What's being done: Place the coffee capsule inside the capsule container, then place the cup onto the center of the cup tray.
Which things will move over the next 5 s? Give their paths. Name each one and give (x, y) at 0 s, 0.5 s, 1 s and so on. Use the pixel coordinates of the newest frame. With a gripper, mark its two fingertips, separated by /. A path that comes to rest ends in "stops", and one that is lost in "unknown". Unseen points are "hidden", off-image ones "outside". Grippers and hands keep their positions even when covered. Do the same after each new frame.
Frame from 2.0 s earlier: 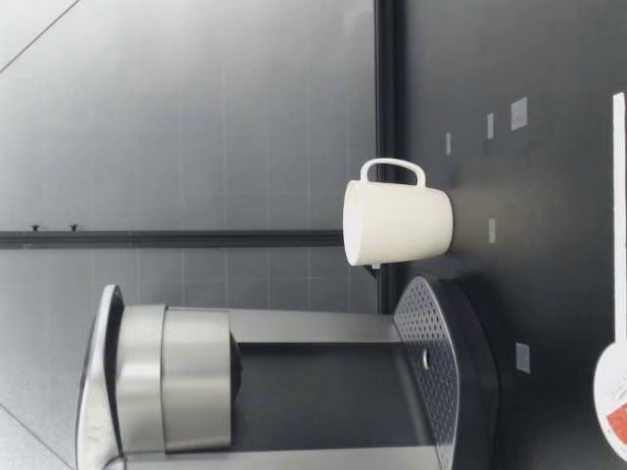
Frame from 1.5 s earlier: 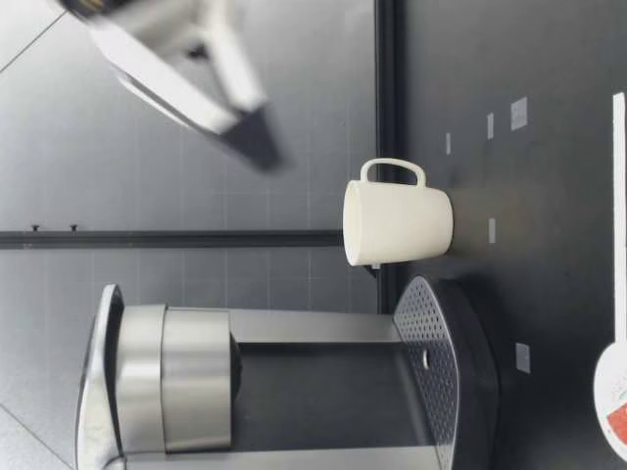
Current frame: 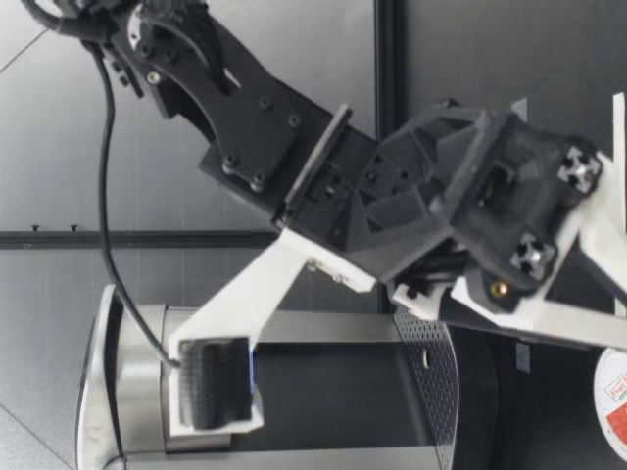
white coffee capsule: (618, 402) (618, 402) (618, 402) (617, 403) (545, 346) (439, 222) (342, 111) (313, 80) (314, 80) (317, 80) (320, 80)
silver coffee machine lid with handle: (120, 380) (120, 380) (120, 380) (120, 380) (120, 380) (120, 380) (120, 380) (120, 380) (120, 380) (115, 380) (102, 382)
left gripper: outside outside outside outside outside outside (123, 336)/(117, 333) (169, 319)/(161, 317) (166, 323)/(158, 322) (134, 325)/(127, 325) (96, 336)/(90, 335)
right gripper: (625, 362)/(625, 348) (625, 398)/(625, 376) (625, 416)/(625, 394) (625, 420)/(625, 399) (540, 361)/(524, 349) (420, 229)/(414, 219) (316, 106)/(316, 104) (290, 70)/(284, 74) (292, 69)/(284, 73) (295, 70)/(287, 74) (299, 70)/(291, 74)

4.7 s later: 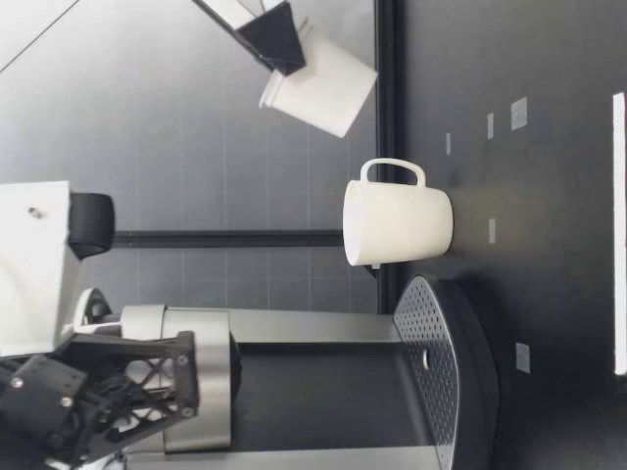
white coffee capsule: (319, 80) (320, 80) (322, 79) (321, 79) (312, 83) (234, 122) (35, 210) (46, 281) (91, 320) (103, 323) (118, 329)
silver coffee machine lid with handle: (112, 380) (96, 383) (81, 387) (65, 391) (48, 395) stops
left gripper: (120, 327)/(114, 327) (80, 341)/(75, 341) (41, 356)/(36, 354) (10, 367)/(5, 365) outside outside outside outside outside outside outside
right gripper: (298, 70)/(290, 74) (299, 70)/(291, 74) (301, 69)/(292, 73) (300, 69)/(291, 73) (290, 73)/(282, 78) (207, 109)/(216, 103) (9, 209)/(24, 199) (27, 290)/(35, 275) (74, 331)/(79, 313) (94, 335)/(97, 319) (116, 348)/(118, 330)

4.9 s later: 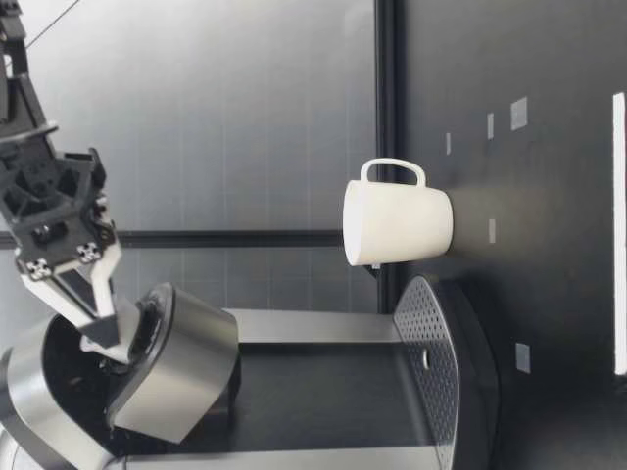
white coffee capsule: (115, 328) (128, 336) (135, 343) (135, 343) (135, 343) (135, 343) hidden hidden hidden hidden hidden
silver coffee machine lid with handle: (45, 396) (45, 396) (45, 396) (45, 396) (45, 396) (50, 394) (76, 387) (97, 382) (120, 380) stops
left gripper: outside outside outside outside outside outside outside (22, 400)/(17, 398) (60, 366)/(54, 363) (39, 358)/(32, 355) outside
right gripper: (114, 346)/(116, 328) (109, 349)/(112, 331) (57, 329)/(61, 315) outside outside outside outside outside outside outside (77, 110)/(73, 107)

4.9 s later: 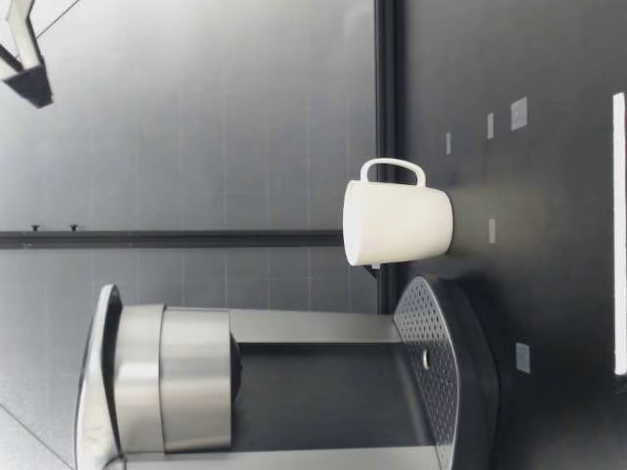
white mug: (396, 216) (396, 216) (396, 216) (396, 216) (396, 216) (396, 216) (396, 217) (375, 230) (337, 252) (336, 282) (358, 315)
right gripper: (46, 106)/(42, 103) (203, 126)/(196, 125) (296, 148)/(297, 143) (334, 161)/(340, 155) (356, 164)/(359, 160) (373, 173)/(375, 168) (381, 177)/(381, 173) (362, 189)/(360, 185) (322, 209)/(320, 205) (323, 240)/(320, 235) (346, 274)/(344, 269)

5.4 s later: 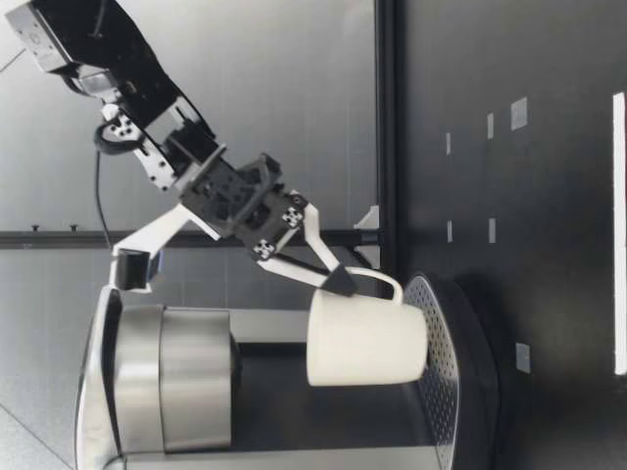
white mug: (365, 333) (370, 340) (375, 348) stops
right gripper: (355, 292)/(352, 287) (361, 304)/(358, 298) (367, 315)/(363, 309) (359, 284)/(354, 277) (314, 223)/(313, 217) (271, 185)/(276, 177) (277, 176)/(283, 167) (289, 171)/(295, 162) (293, 168)/(299, 159) stops

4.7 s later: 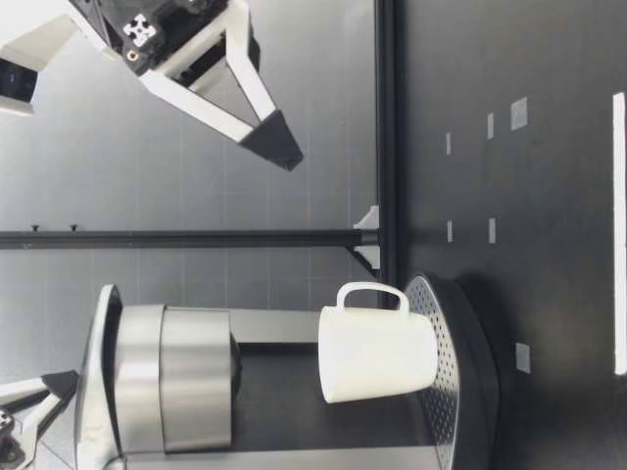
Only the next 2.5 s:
left gripper: (79, 378)/(75, 372) (53, 370)/(47, 363) (79, 355)/(74, 349) (82, 352)/(78, 346) (64, 343)/(59, 337) (36, 334)/(29, 327)

